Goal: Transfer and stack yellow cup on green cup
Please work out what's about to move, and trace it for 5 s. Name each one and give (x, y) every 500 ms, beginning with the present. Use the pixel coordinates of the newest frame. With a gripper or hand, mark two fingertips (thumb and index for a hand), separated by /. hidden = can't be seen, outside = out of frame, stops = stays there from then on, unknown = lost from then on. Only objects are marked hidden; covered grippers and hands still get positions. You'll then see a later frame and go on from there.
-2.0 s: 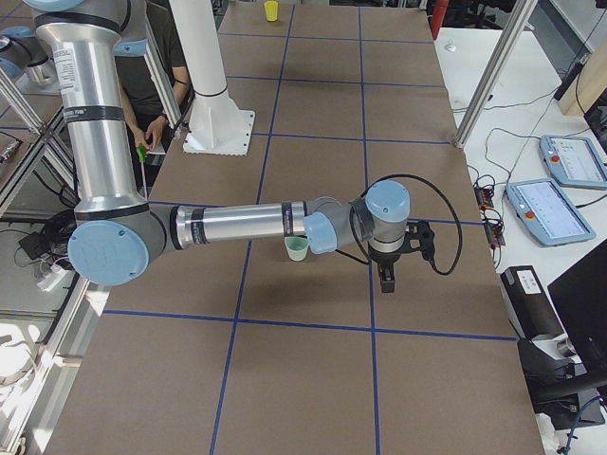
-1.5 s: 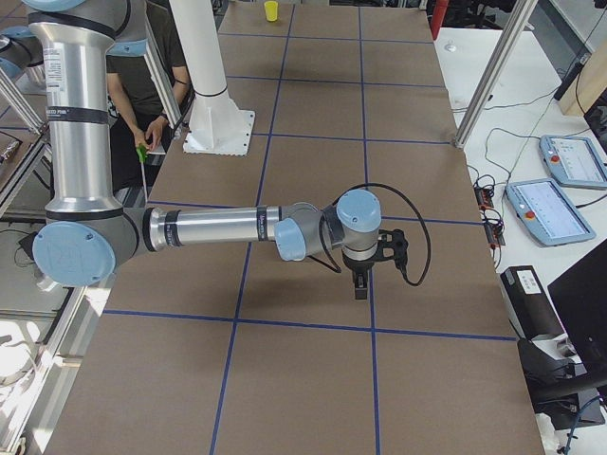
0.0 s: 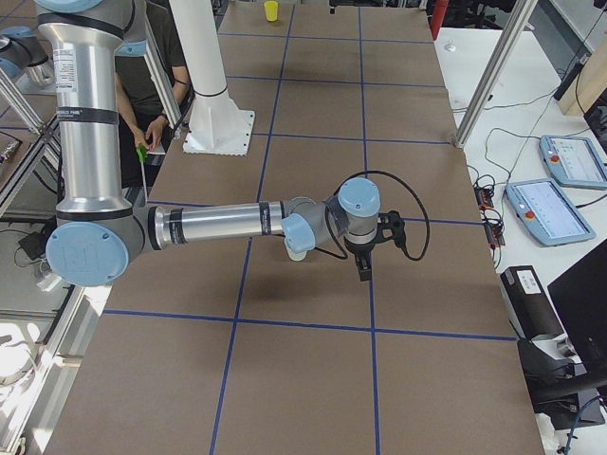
background human hand: outside outside (598, 30)/(594, 32) (594, 28)/(589, 30) (587, 25)/(581, 25) (584, 22)/(577, 21) (580, 20)/(574, 17) (578, 19)/(571, 16) stops
robot's left gripper: (333, 4)/(331, 11) (324, 4)/(328, 12) (319, 6)/(328, 14) (312, 8)/(326, 15) (298, 17)/(313, 22) (283, 9)/(298, 12) (276, 10)/(290, 9) (272, 9)/(286, 7) (269, 7)/(283, 5) (266, 9)/(279, 8) (263, 9)/(277, 8)
robot's right gripper: (357, 246)/(363, 275) (358, 246)/(362, 275) (354, 243)/(359, 271) (352, 234)/(358, 261) (353, 227)/(361, 254) (352, 224)/(360, 251) (353, 221)/(361, 247) (355, 217)/(364, 243) stops

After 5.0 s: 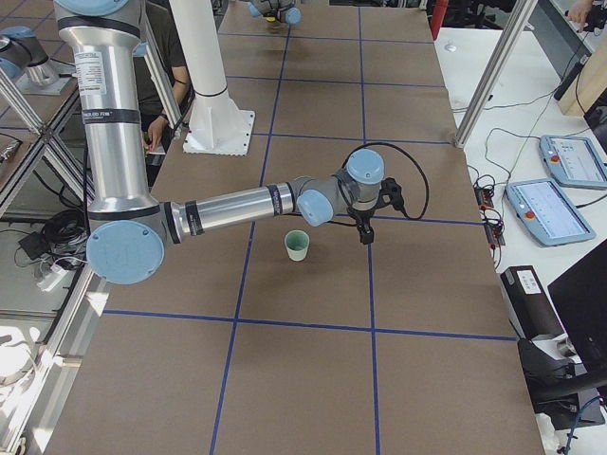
yellow cup: (271, 10) (271, 10) (271, 10) hidden hidden (320, 1) (356, 3) (378, 23) (386, 64) (376, 94) (362, 123)
robot's left gripper: (263, 9)/(277, 8) (263, 9)/(275, 9) (264, 4)/(274, 4) outside outside outside/(326, 1) (349, 3)/(359, 7) (381, 17)/(390, 23) (385, 57)/(391, 66) (368, 94)/(368, 106) (360, 121)/(356, 131)
robot's right gripper: (354, 214)/(363, 240) (354, 213)/(363, 239) (357, 208)/(367, 234) (359, 206)/(369, 231) (362, 208)/(371, 233) (365, 205)/(371, 231) (366, 206)/(370, 233) (369, 209)/(372, 236) (379, 198)/(382, 224) (385, 190)/(387, 216) (389, 169)/(391, 194)

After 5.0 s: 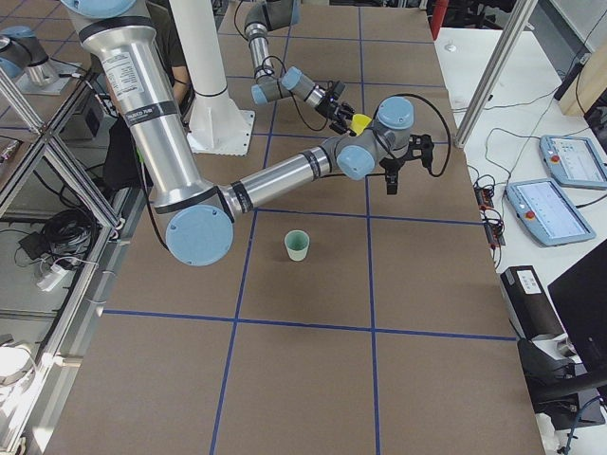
yellow cup: (360, 125) hidden hidden (355, 149) (354, 148) hidden hidden hidden hidden hidden hidden
robot's left gripper: (359, 123)/(354, 133) (358, 134)/(349, 145) (360, 139)/(351, 150) stops
robot's right gripper: (389, 166)/(391, 191) (386, 145)/(387, 169) (376, 135)/(377, 159) (366, 135)/(367, 158) (362, 139)/(362, 160) (361, 144)/(361, 162) (360, 145)/(360, 162) (360, 147)/(360, 159) (360, 145)/(360, 158) (359, 146)/(359, 156) (358, 150)/(358, 152)

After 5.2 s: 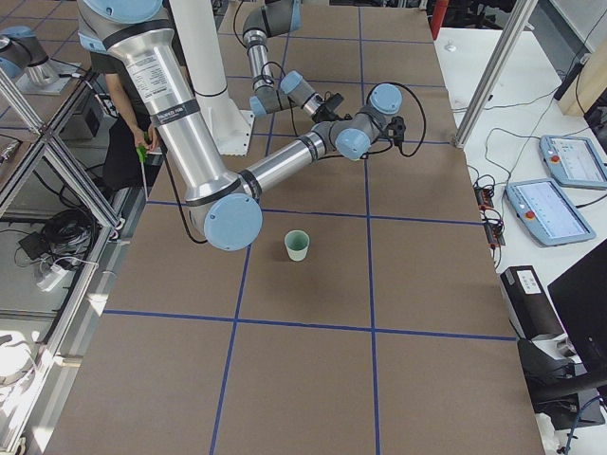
yellow cup: hidden hidden hidden hidden hidden (329, 210) (323, 213) (316, 217) (310, 221) (306, 226) (301, 231)
robot's left gripper: (360, 140)/(349, 152) (356, 140)/(344, 152) (356, 137)/(342, 152) (356, 137)/(342, 151) (367, 128)/(355, 143) (394, 115)/(387, 129) (406, 106)/(403, 118) (408, 89)/(407, 97) (406, 69)/(408, 77) (401, 52)/(404, 60) (400, 48)/(401, 56)
robot's right gripper: (357, 149)/(357, 151) (358, 149)/(358, 151) (361, 155)/(361, 156) (364, 170)/(364, 172) (349, 199)/(349, 200) (329, 214)/(329, 215) (317, 222)/(317, 223) (311, 223)/(311, 224) (308, 225)/(308, 226) (298, 233)/(298, 234) (298, 236)/(297, 238)

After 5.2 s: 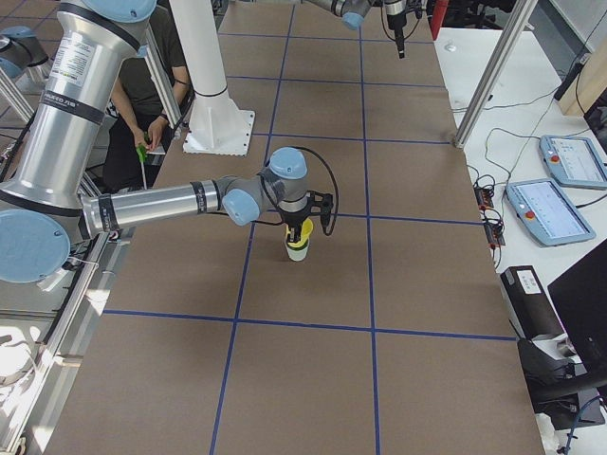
robot's left gripper: (400, 47)/(401, 56) (398, 43)/(399, 52) (388, 29)/(386, 40) (369, 13)/(366, 22) outside/(357, 2) outside stops
robot's right gripper: (298, 237)/(298, 238) (302, 231)/(299, 245) (313, 221)/(309, 246) (346, 226)/(343, 252) (373, 231)/(372, 259) (377, 238)/(377, 267) (373, 242)/(373, 272) stops

